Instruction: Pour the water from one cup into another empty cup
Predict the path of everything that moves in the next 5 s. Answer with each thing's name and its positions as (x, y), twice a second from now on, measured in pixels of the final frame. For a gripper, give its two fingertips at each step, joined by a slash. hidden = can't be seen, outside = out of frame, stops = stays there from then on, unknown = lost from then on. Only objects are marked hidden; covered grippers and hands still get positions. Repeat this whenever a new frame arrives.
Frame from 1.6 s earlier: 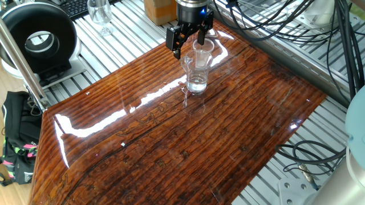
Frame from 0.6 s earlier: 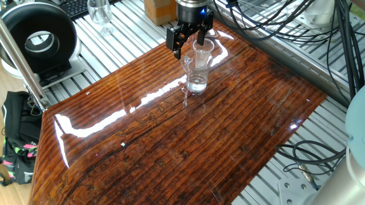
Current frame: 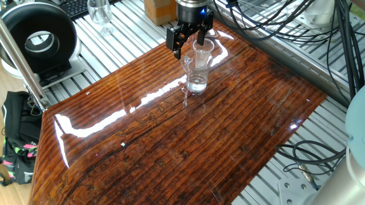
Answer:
gripper: (188, 54)/(189, 54) (194, 55)/(195, 54) (195, 54)/(195, 54) (195, 56)/(195, 56) (194, 57)/(194, 57) (191, 57)/(192, 56) (185, 54)/(186, 54) (190, 54)/(190, 54) (186, 56)/(186, 55) (185, 53)/(185, 52) (176, 42)/(177, 42)

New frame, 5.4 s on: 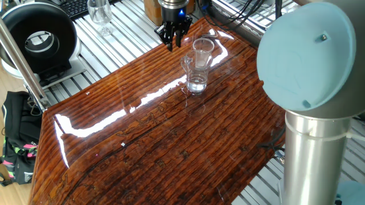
gripper: (168, 51)/(179, 46) (172, 55)/(183, 49) (177, 61)/(187, 55) (178, 63)/(188, 57) (180, 65)/(189, 59) (181, 67)/(190, 61) stops

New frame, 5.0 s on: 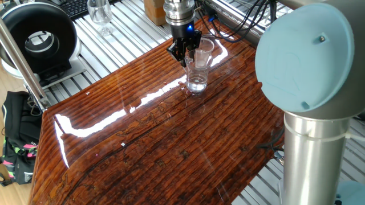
clear glass mug with handle: (197, 72) (197, 72) (197, 72) (197, 72) (197, 72) (197, 72) (193, 64) (193, 64) (193, 64) (178, 51) (173, 48)
gripper: (183, 67)/(190, 62) (185, 67)/(191, 62) (185, 67)/(191, 63) (186, 66)/(190, 64) (189, 65)/(189, 64) (185, 63)/(185, 62) (177, 57)/(177, 57) (171, 55)/(171, 55) (168, 52)/(168, 52) (164, 48)/(164, 48) (158, 46)/(158, 45)

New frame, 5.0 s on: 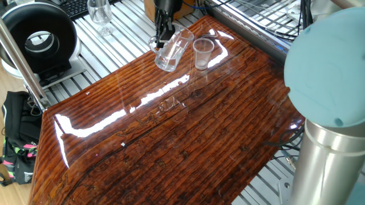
clear glass mug with handle: (173, 48) (174, 46) (174, 46) (174, 46) (183, 41) (178, 39) (176, 37) (176, 37) (181, 36) (190, 39) (190, 41)
gripper: (158, 46)/(158, 46) (164, 42)/(164, 42) (170, 41)/(170, 41) (171, 41)/(170, 40) (172, 39)/(172, 39) (166, 38)/(166, 37) (166, 31)/(166, 30) (175, 29)/(174, 29) (179, 31)/(179, 31) (181, 33)/(181, 33) (180, 35)/(179, 35)

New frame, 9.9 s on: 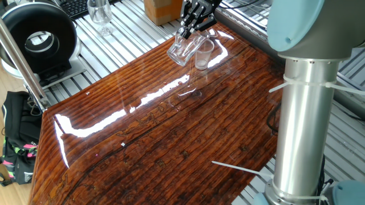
clear glass mug with handle: (188, 44) (189, 44) (189, 45) (189, 45) (189, 45) (192, 45) (193, 44) (182, 43) stops
gripper: (180, 35)/(180, 35) (180, 35)/(180, 35) (181, 34)/(180, 34) (181, 35)/(181, 34) (183, 36)/(182, 35) (183, 36)/(182, 35) (175, 32)/(175, 31) (167, 38)/(167, 37) (166, 51)/(166, 50) (166, 61)/(166, 61) (170, 66)/(170, 66)

